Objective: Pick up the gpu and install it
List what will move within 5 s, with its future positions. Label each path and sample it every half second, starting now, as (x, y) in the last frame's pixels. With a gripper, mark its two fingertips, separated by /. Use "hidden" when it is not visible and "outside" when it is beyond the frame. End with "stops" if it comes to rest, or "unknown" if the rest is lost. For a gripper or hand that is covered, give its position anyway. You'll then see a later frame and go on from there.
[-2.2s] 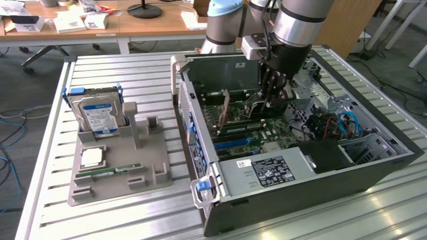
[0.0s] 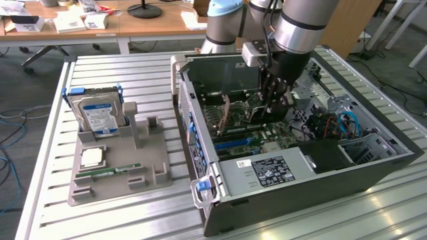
black graphics card with metal bracket: (254, 116) (253, 117) (252, 118) (251, 119) (250, 120) (248, 121) (246, 121) stops
gripper: (262, 113)/(265, 118) (262, 114)/(265, 119) (261, 115)/(264, 121) (261, 117)/(263, 122) (259, 117)/(262, 122) (256, 118)/(258, 123) (253, 118)/(256, 123) stops

